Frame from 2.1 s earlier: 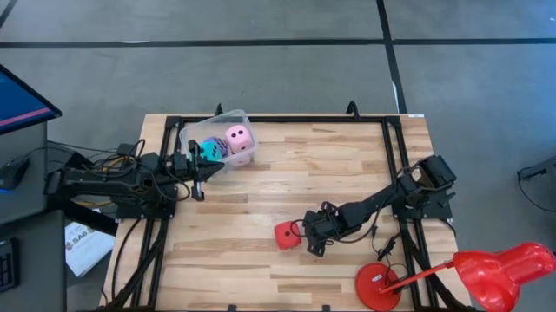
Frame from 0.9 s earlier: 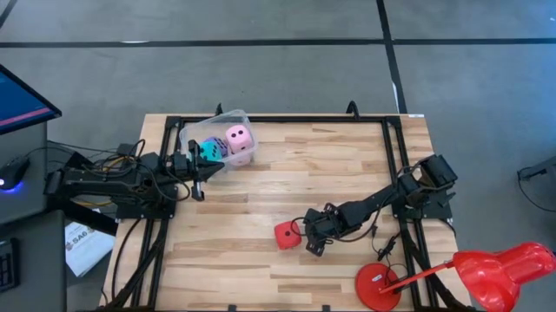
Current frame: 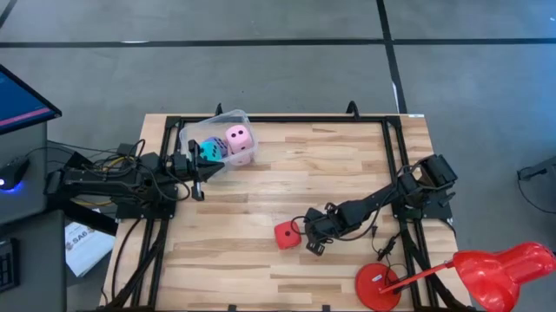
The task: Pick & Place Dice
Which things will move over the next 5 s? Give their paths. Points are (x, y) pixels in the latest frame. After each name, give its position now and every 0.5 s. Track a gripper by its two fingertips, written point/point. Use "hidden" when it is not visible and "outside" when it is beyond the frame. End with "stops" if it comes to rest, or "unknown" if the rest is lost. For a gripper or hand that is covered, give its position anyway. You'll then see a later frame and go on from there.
robot's right gripper: (314, 237)/(315, 234) (312, 232)/(313, 230) (296, 203)/(297, 200) (267, 159)/(269, 156) (244, 144)/(246, 141) (232, 133)/(233, 131) (229, 122)/(232, 119) (225, 126)/(233, 117) (242, 128)/(246, 122) (273, 135)/(274, 133) (282, 140)/(282, 140)

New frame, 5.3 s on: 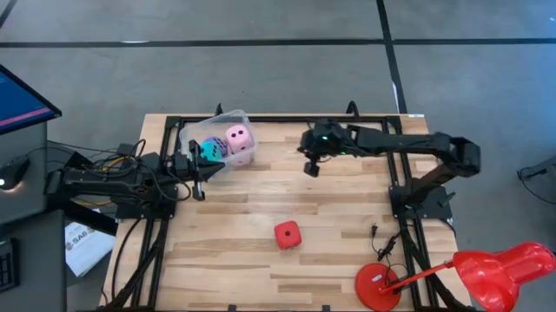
robot's left gripper: (225, 164)/(225, 164) (226, 164)/(226, 164) (226, 164)/(226, 164) (226, 164)/(226, 164) (226, 164)/(226, 164) (226, 163)/(226, 164) (248, 168)/(248, 168) (272, 175)/(272, 175) (275, 173)/(275, 173) (285, 187)/(285, 187) (301, 201)/(301, 201)
robot's right gripper: (296, 151)/(296, 150) (319, 157)/(320, 157) (334, 160)/(334, 159) (340, 162)/(340, 162) (343, 165)/(343, 165) (345, 174)/(345, 174) stops

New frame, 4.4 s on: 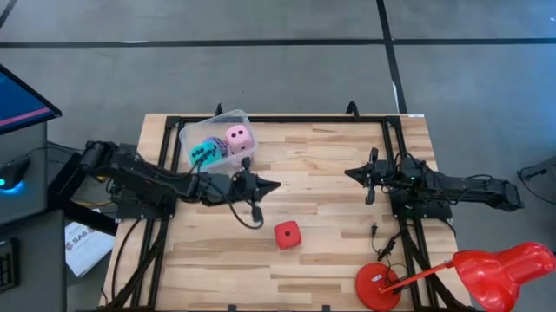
robot's left gripper: (280, 183)/(280, 183) (299, 199)/(299, 199) (299, 214)/(299, 214) (295, 224)/(295, 224) (293, 226)/(293, 226) (291, 224)/(292, 228) (289, 216)/(295, 236) (287, 218)/(296, 240) (284, 222)/(291, 245) (291, 230)/(297, 253) (288, 231)/(294, 253)

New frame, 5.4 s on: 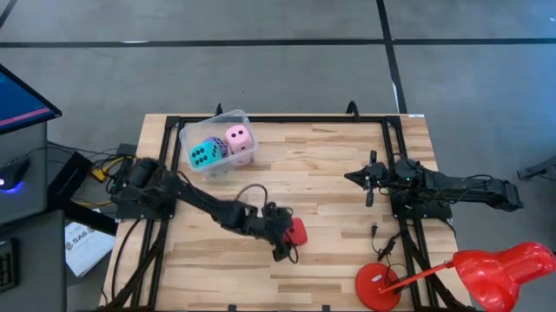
red die: (294, 232) (269, 166) (230, 128) (214, 127) (213, 128) (212, 128) (210, 126) (209, 127) (209, 131) (211, 133) (214, 133)
robot's left gripper: (290, 223)/(297, 244) (263, 160)/(279, 177) (221, 126)/(243, 133) (202, 126)/(224, 127) (201, 129)/(223, 130) (202, 127)/(224, 129) (199, 123)/(221, 124) (200, 124)/(222, 123) (197, 130)/(220, 130) (195, 126)/(218, 128) (201, 124)/(223, 133)

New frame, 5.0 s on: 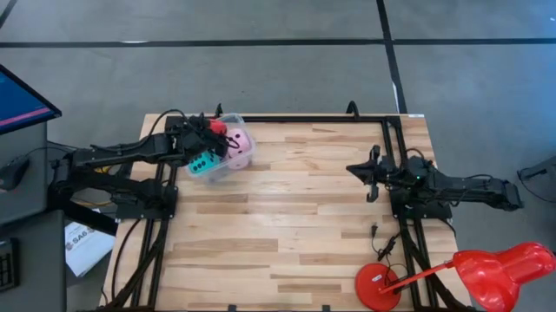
red die: (214, 133) (214, 133) (215, 134) (215, 134) (215, 130) (221, 134) (226, 139) (246, 143) stops
clear plastic bin: (217, 148) (217, 148) (217, 148) (217, 148) (217, 148) (223, 151) (229, 153) (243, 155) stops
pink die: (237, 143) (237, 143) (237, 143) (237, 143) (237, 143) (244, 147) (251, 150) (269, 160) stops
teal die: (203, 159) (203, 159) (203, 159) (203, 159) (203, 159) (209, 162) (214, 164) (230, 164) stops
purple die: (215, 152) (215, 152) (215, 152) (215, 152) (215, 152) (221, 154) (227, 156) (244, 160) (248, 160) stops
robot's left gripper: (201, 124)/(223, 133) (201, 124)/(223, 133) (205, 128)/(226, 137) (205, 127)/(226, 136) (204, 123)/(225, 131) (198, 122)/(220, 128) (209, 135)/(229, 139) (239, 141)/(255, 148) (247, 136)/(262, 147) (247, 137)/(262, 150) (248, 138)/(262, 152)
robot's right gripper: (346, 168)/(346, 168) (339, 164)/(339, 164) (320, 159)/(320, 159) (293, 144)/(293, 144) (290, 145)/(290, 145) (291, 152)/(291, 152) (290, 153)/(290, 153) (289, 150)/(289, 150) (284, 149)/(284, 149) (259, 149)/(259, 149) (248, 150)/(248, 150)

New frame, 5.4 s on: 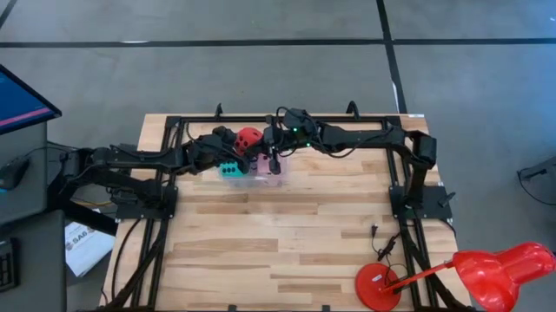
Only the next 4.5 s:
robot's left gripper: (246, 136)/(260, 150) (242, 138)/(255, 152) (241, 137)/(254, 151) (241, 138)/(254, 152) (243, 134)/(256, 149) (244, 131)/(257, 149) (244, 130)/(257, 148) (245, 131)/(256, 152) (238, 151)/(242, 175) (219, 146)/(223, 171)
robot's right gripper: (249, 147)/(249, 147) (251, 150)/(251, 150) (257, 148)/(257, 148) (253, 140)/(253, 140) (251, 139)/(251, 139) (255, 140)/(255, 140) (257, 139)/(257, 139) (267, 133)/(267, 133) (283, 134)/(283, 134) (308, 140)/(308, 140)

